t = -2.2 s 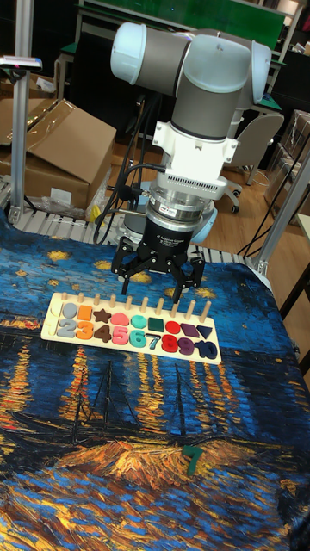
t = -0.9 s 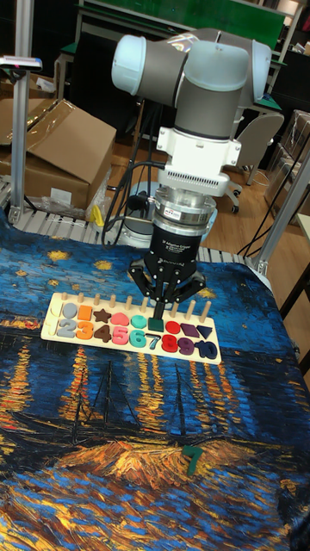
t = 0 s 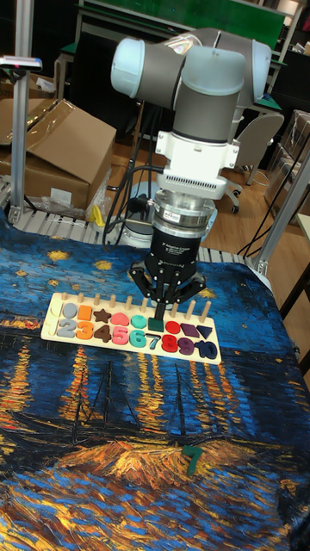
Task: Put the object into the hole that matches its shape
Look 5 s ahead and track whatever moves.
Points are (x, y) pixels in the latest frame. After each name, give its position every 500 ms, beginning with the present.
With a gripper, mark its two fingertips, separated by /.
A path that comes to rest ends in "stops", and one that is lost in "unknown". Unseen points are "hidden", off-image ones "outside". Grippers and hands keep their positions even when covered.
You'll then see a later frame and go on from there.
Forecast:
black two-finger gripper: (156, 319)/(160, 320) (160, 320)/(164, 321) (165, 322)/(169, 322) (168, 321)/(174, 321) (173, 340)/(184, 341) (177, 364)/(192, 365) (176, 381)/(195, 382) (179, 403)/(199, 405) (182, 427)/(204, 429) (185, 451)/(209, 452) (187, 461)/(210, 463)

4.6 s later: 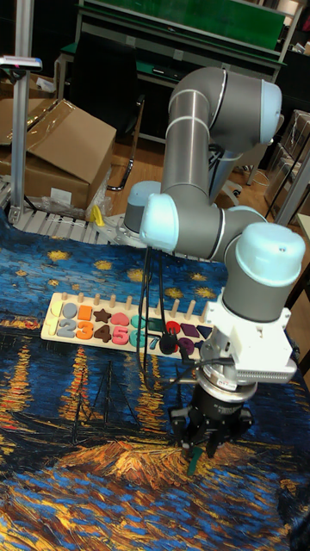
green number 7 block: (193, 458) (193, 458) (193, 458) (193, 458) (193, 458) (193, 458) (192, 458) (192, 452) (191, 437) (190, 424) (190, 416)
black two-finger gripper: (186, 456)/(210, 457) (187, 462)/(211, 464) (187, 467)/(211, 469) (186, 464)/(210, 465) (185, 463)/(207, 464) (185, 466)/(203, 468) (185, 470)/(199, 471) (184, 465)/(196, 467) (183, 450)/(194, 451) (183, 437)/(194, 439) (183, 429)/(193, 430)

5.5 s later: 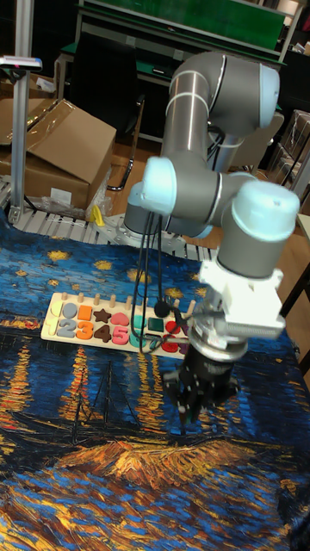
green number 7 block: (190, 407) (184, 389) (178, 370) (173, 348) (166, 329) (163, 322) (165, 316) (166, 310) (166, 307) (166, 306) (166, 305)
black two-finger gripper: (183, 420)/(193, 422) (177, 400)/(187, 402) (171, 381)/(181, 383) (167, 358)/(176, 359) (161, 338)/(170, 340) (158, 331)/(167, 333) (160, 325)/(168, 327) (161, 319)/(169, 321) (162, 316)/(170, 317) (161, 314)/(169, 316) (161, 313)/(169, 315)

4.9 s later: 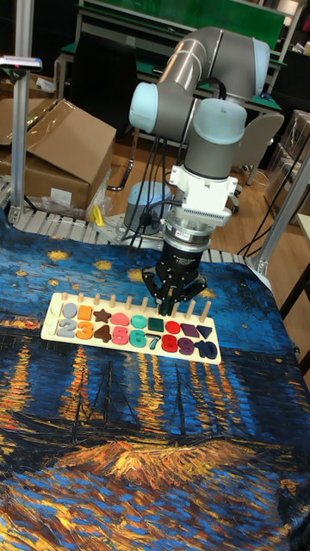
green number 7 block: (166, 305) (166, 305) (167, 305) (167, 305) (167, 305) (161, 318) (157, 327) (154, 335) (154, 337) stops
black two-finger gripper: (161, 313)/(169, 315) (161, 313)/(170, 315) (162, 313)/(170, 315) (162, 313)/(171, 315) (162, 313)/(171, 315) (156, 325)/(164, 327) (152, 335)/(160, 336) (150, 342)/(157, 344) (149, 344)/(157, 346) stops

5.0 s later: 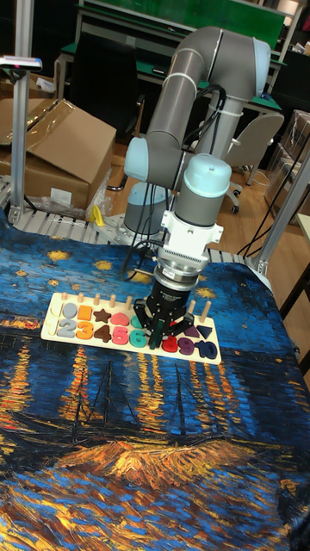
black two-finger gripper: (150, 346)/(158, 347) (150, 344)/(157, 346) (149, 344)/(157, 345) (149, 344)/(157, 346) (149, 344)/(156, 346) (148, 345)/(159, 347) (147, 345)/(161, 348) (146, 344)/(160, 346) (146, 342)/(159, 345) (149, 342)/(158, 344) (151, 339)/(158, 341)

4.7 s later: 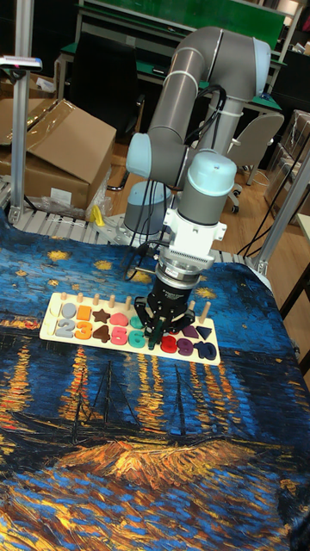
black two-finger gripper: (150, 342)/(158, 344) (152, 337)/(158, 339) (154, 333)/(159, 334) (154, 331)/(158, 332) (154, 329)/(158, 330) stops

